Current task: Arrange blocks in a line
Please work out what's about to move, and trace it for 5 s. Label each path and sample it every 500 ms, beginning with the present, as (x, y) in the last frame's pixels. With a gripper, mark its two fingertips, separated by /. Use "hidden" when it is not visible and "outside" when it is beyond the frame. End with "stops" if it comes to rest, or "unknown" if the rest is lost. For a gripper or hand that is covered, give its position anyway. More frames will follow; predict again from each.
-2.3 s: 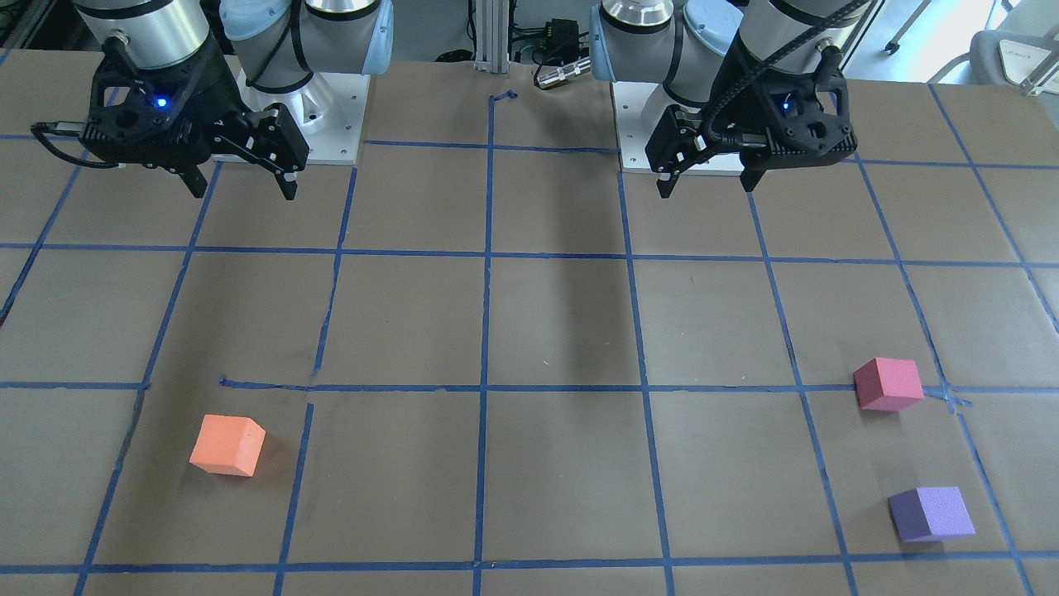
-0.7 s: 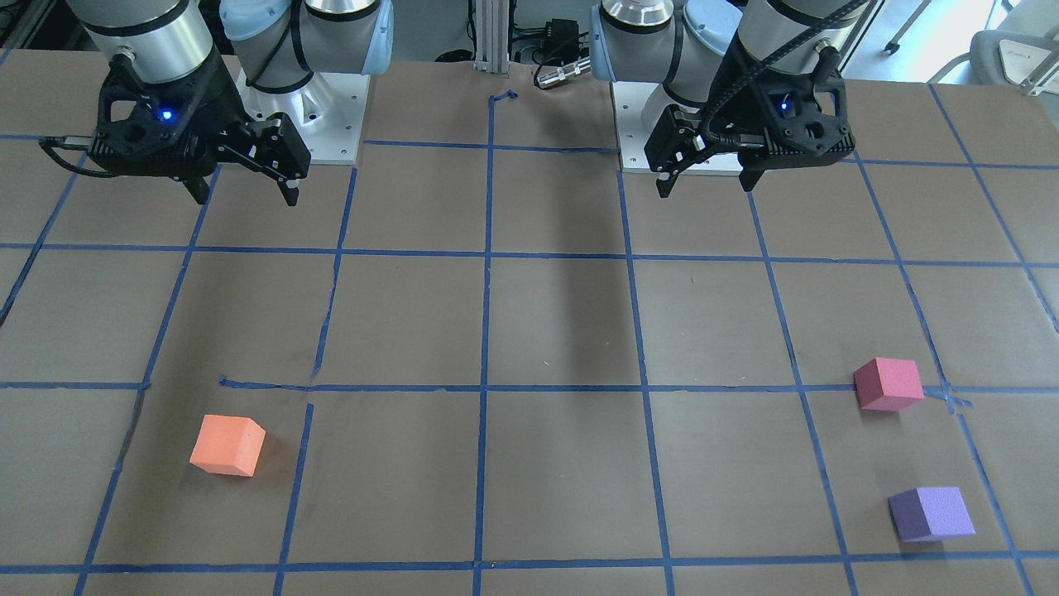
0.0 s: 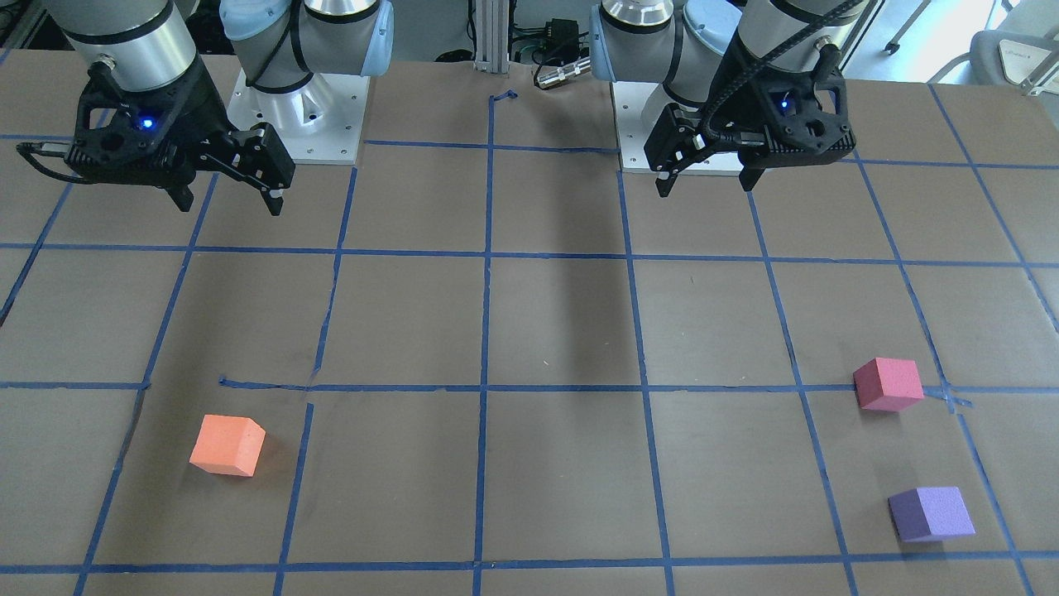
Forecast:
orange block: (228, 445) (228, 445) (228, 445) (228, 445) (228, 445) (231, 447) (233, 449) (301, 456) (372, 464) (444, 471) (471, 469)
robot's right gripper: (277, 210)/(194, 206) (263, 275)/(183, 269) (256, 360)/(181, 353) (253, 418)/(182, 413) (258, 440)/(191, 435) (264, 440)/(199, 438) (258, 447)/(212, 445) (248, 457)/(206, 456) (334, 456)/(291, 457) (455, 463)/(414, 465) (521, 463)/(483, 463)

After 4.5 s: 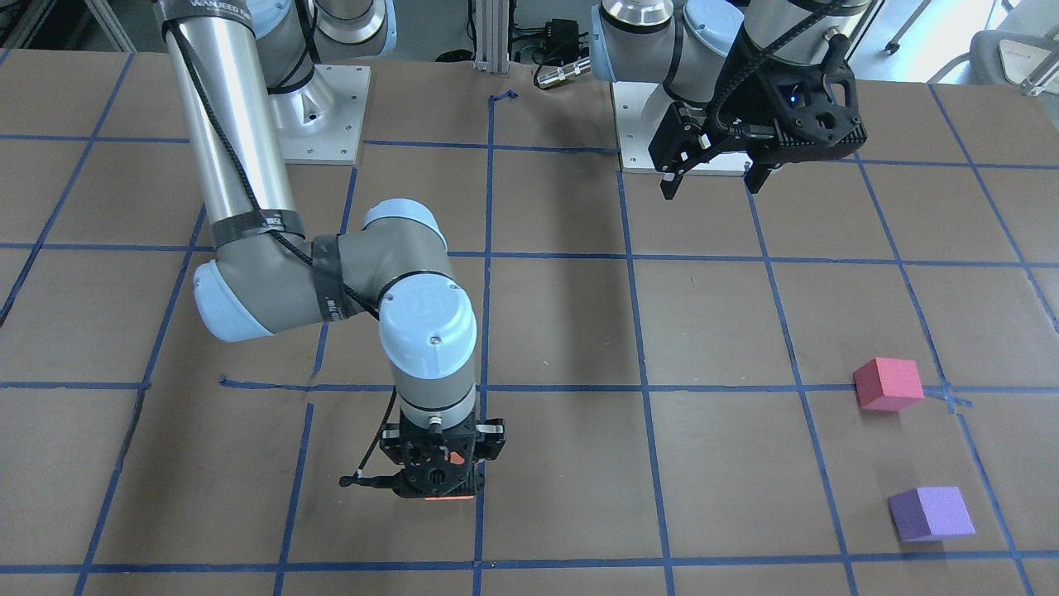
orange block: (450, 472) (473, 469) (495, 467) (506, 465) (506, 465) (506, 465) (506, 465) (506, 465) (507, 466) stops
robot's left gripper: (746, 189)/(670, 194) (746, 188)/(670, 193) (746, 188)/(669, 193) (746, 188)/(669, 194) (741, 189)/(665, 194) (711, 248)/(635, 252) (634, 331)/(561, 336) (579, 407)/(509, 410) (556, 443)/(490, 447) (534, 463)/(469, 465) (530, 478)/(473, 479)
robot's right gripper: (463, 464)/(422, 465) (523, 463)/(485, 462) (537, 459)/(479, 457) (537, 438)/(469, 435) (442, 396)/(365, 399) (352, 311)/(271, 305) (333, 278)/(251, 269) (327, 226)/(243, 221) (331, 206)/(245, 205) stops

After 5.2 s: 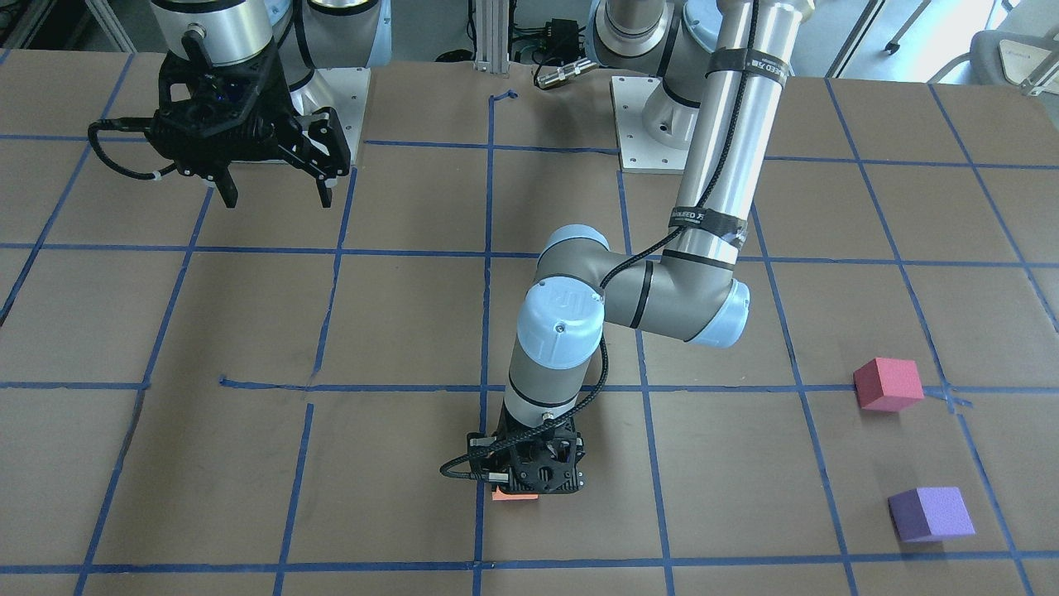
orange block: (515, 472) (681, 454) (848, 436) (905, 429) (934, 426) (930, 433) (920, 442) (912, 451) stops
robot's left gripper: (534, 485)/(492, 486) (657, 487)/(621, 491) (859, 453)/(824, 458) (950, 438)/(918, 442) (957, 440)/(927, 444) (955, 451)/(926, 454) (943, 462)/(913, 463) (928, 467)/(899, 467) (922, 472)/(893, 472) stops

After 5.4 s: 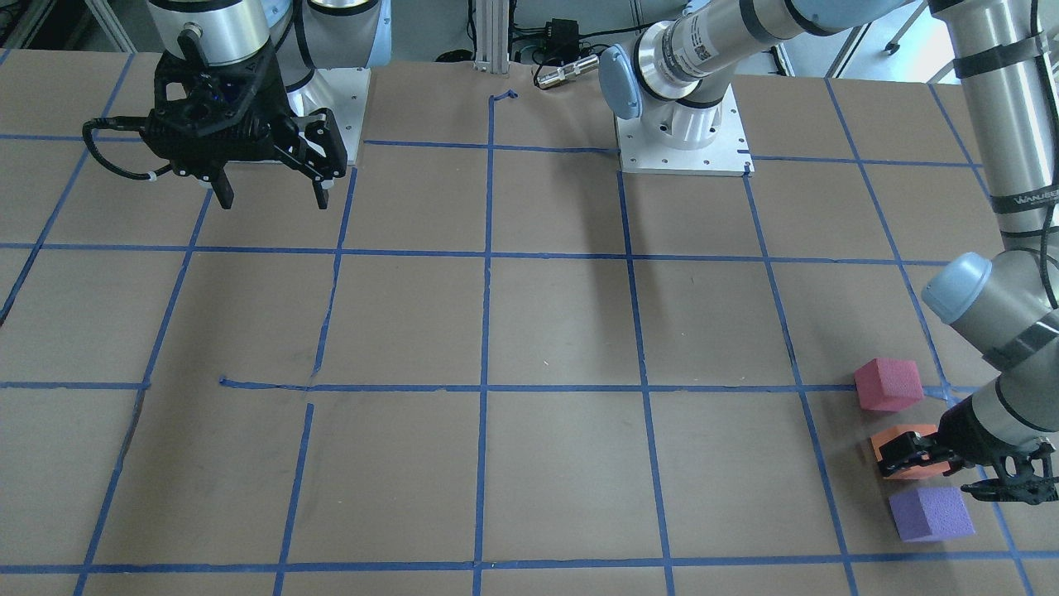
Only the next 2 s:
robot's left gripper: (935, 471)/(881, 472) (951, 463)/(894, 466) (932, 398)/(871, 404) (836, 311)/(768, 323) (786, 226)/(719, 236)

